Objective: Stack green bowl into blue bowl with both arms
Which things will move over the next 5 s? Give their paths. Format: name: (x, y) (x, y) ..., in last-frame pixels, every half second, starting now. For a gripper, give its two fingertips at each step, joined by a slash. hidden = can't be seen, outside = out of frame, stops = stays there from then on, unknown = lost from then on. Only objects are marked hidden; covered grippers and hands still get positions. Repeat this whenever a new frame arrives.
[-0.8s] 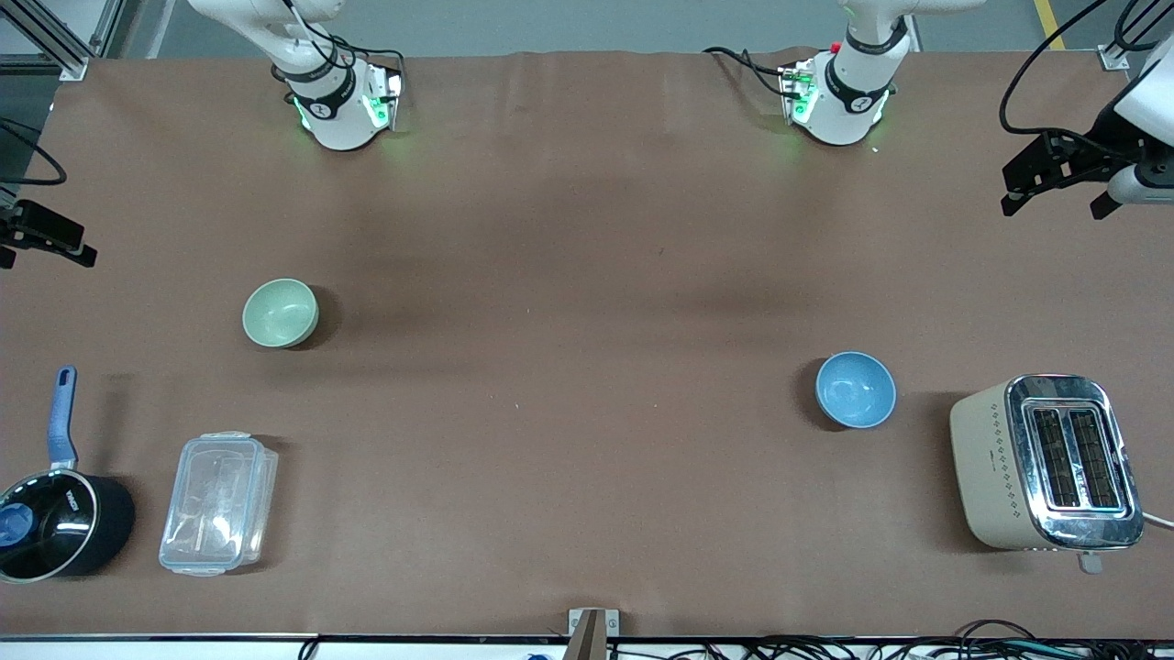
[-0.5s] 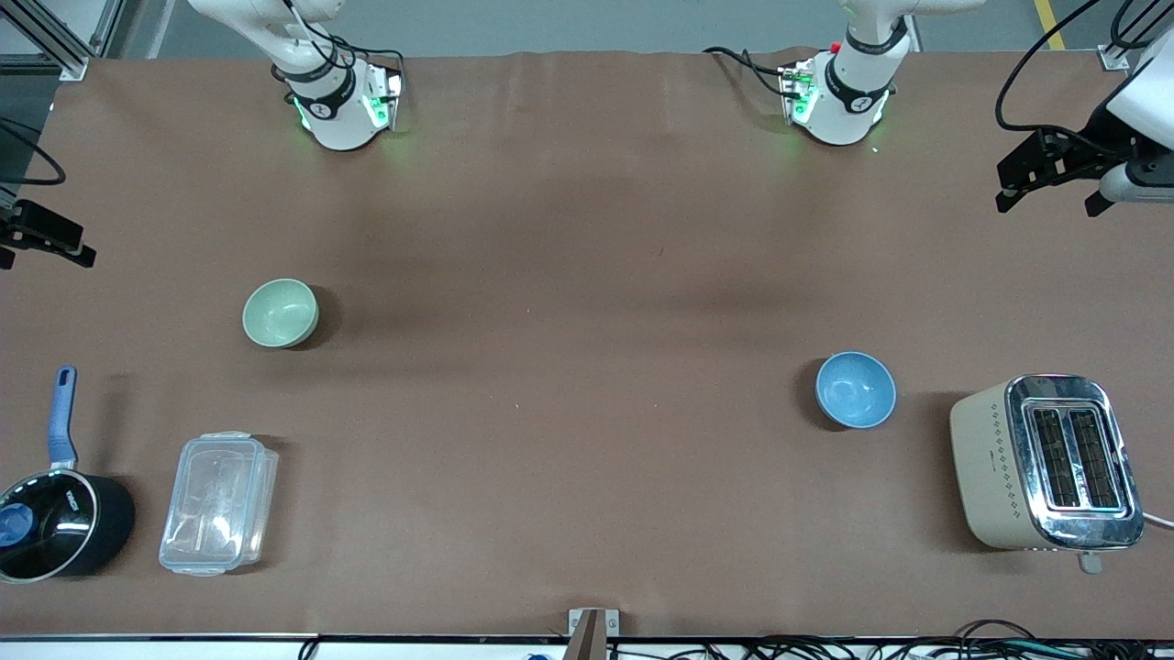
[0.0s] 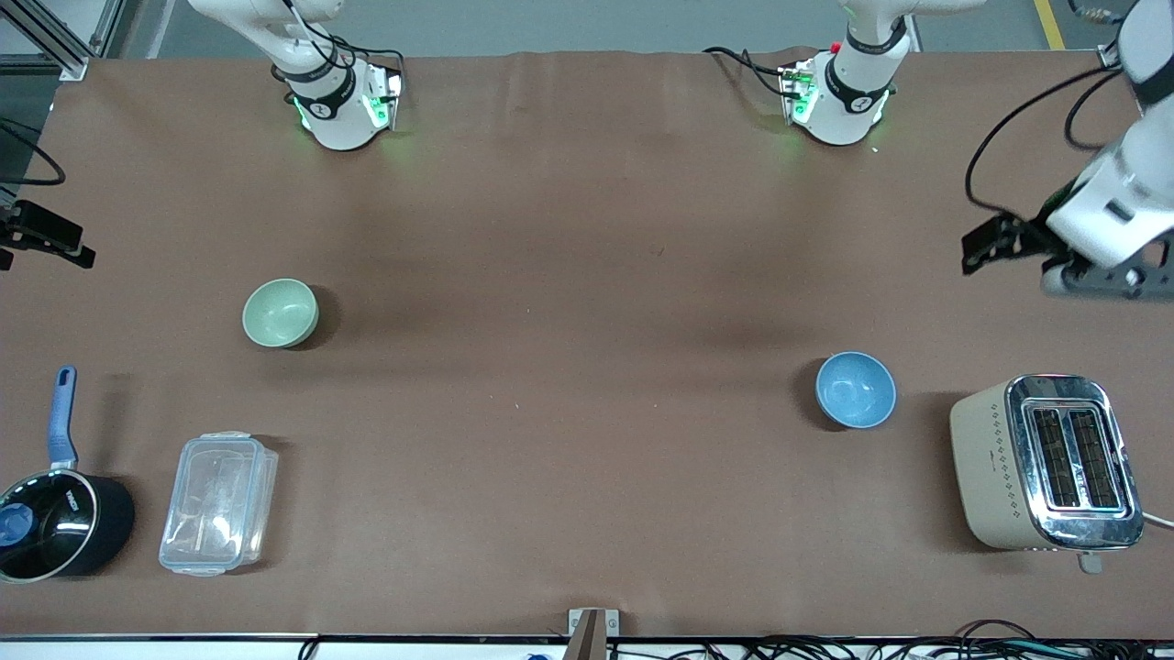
green bowl: (281, 313) (281, 313) (281, 313) (281, 313) (281, 313) (282, 313) (273, 322) (298, 330) (371, 334) (450, 339) (530, 343)
blue bowl: (855, 391) (855, 391) (855, 391) (855, 391) (833, 398) (764, 408) (649, 384) (582, 364) (565, 358) stops
robot's left gripper: (967, 270)/(1041, 274) (917, 345)/(979, 348) (884, 367)/(936, 370) (871, 392)/(906, 394) (880, 400)/(883, 400) (794, 405)/(796, 405) (676, 373)/(678, 373) (609, 359)/(612, 359) (589, 353)/(603, 350) (636, 409)/(680, 395) (796, 403)/(859, 389)
robot's right gripper: (13, 263)/(90, 261) (18, 262)/(92, 261) (67, 295)/(123, 292) (165, 314)/(203, 306) (223, 322)/(253, 316) (248, 314)/(267, 310) (251, 320)/(252, 320) (257, 329)/(258, 329) (377, 336)/(379, 337) (483, 321)/(485, 321) (531, 325)/(533, 326)

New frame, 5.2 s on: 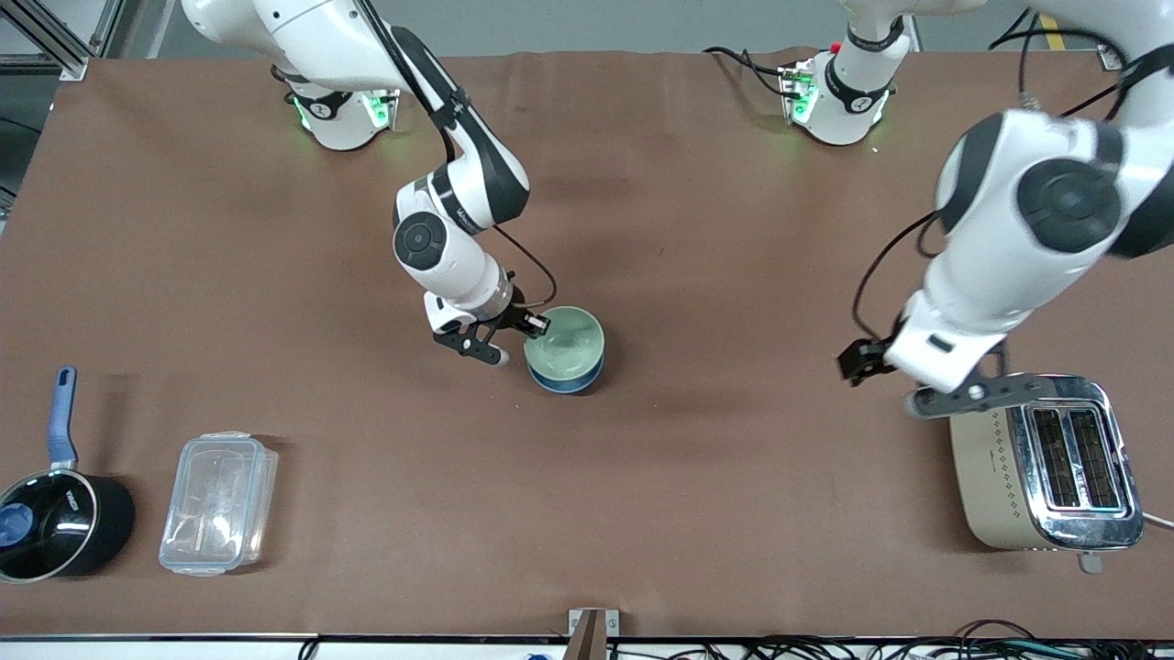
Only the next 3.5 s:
robot's left gripper: (861, 377)/(930, 367) (947, 259)/(1032, 254) (971, 223)/(1051, 218) (973, 201)/(1053, 197) (968, 201)/(1047, 200) (973, 203)/(1051, 202) (979, 212)/(1059, 212) (991, 219)/(1071, 218)
robot's right gripper: (534, 333)/(535, 333) (534, 336)/(536, 337) (531, 336)/(540, 339) (499, 342)/(530, 359) (350, 323)/(388, 347) (234, 277)/(276, 297) (101, 263)/(151, 274) outside/(29, 267)

